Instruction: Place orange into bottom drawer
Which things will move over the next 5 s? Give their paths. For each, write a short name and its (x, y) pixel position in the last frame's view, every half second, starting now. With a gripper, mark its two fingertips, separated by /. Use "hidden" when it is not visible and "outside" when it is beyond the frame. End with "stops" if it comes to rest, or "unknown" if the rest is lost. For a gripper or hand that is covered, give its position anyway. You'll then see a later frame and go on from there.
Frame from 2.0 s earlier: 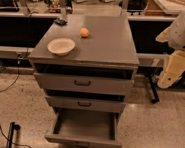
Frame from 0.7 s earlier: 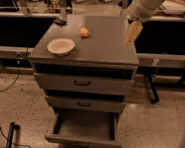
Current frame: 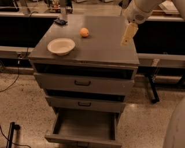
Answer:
orange: (84, 32) (84, 32) (84, 32) (84, 32) (84, 32) (84, 32) (84, 32) (83, 33) (83, 33) (83, 30) (87, 25)
robot gripper: (123, 46)/(123, 14) (110, 43)/(117, 14) (97, 39)/(109, 13) (92, 38)/(104, 17) (86, 40)/(98, 22) (82, 41)/(94, 24) (78, 42)/(89, 26) (78, 39)/(85, 28) (78, 36)/(82, 29) (78, 34)/(81, 27) (82, 29)/(85, 22)

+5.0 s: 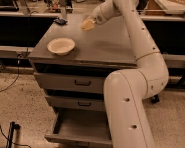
orange: (87, 25) (91, 18) (89, 21) (83, 29) (76, 40) (77, 42) (78, 47) (81, 56) (83, 64) (88, 76) (94, 84)
robot gripper: (82, 29)/(85, 22) (86, 23)/(90, 15) (84, 26)/(87, 17) (78, 34)/(81, 25) (71, 45)/(73, 36) (72, 46)/(74, 38) (72, 51)/(75, 42) (74, 60)/(78, 51) (76, 67)/(80, 59) (82, 80)/(85, 71) (88, 88)/(91, 78)

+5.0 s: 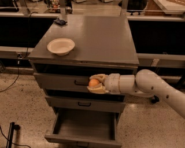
orange: (94, 84) (93, 90) (95, 101) (96, 104) (94, 105) (91, 113) (92, 122) (91, 122) (91, 121) (93, 121) (93, 122)
robot gripper: (88, 88)/(91, 78) (87, 94)/(89, 84) (90, 105)/(92, 95) (91, 108)/(92, 99) (89, 110)/(90, 100) (87, 117)/(88, 108) (87, 126)/(88, 117) (87, 126)/(88, 117) (87, 125)/(88, 117) (89, 125)/(90, 117) (89, 125)/(91, 117)

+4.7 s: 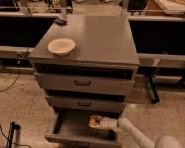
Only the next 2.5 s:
orange: (93, 121) (93, 122) (93, 123) (92, 124) (90, 127) (88, 129)
robot gripper: (89, 125)/(90, 117) (89, 125)/(91, 117) (90, 126)/(91, 118) (90, 128)/(91, 118) (90, 132)/(93, 115) (90, 136)/(94, 113)

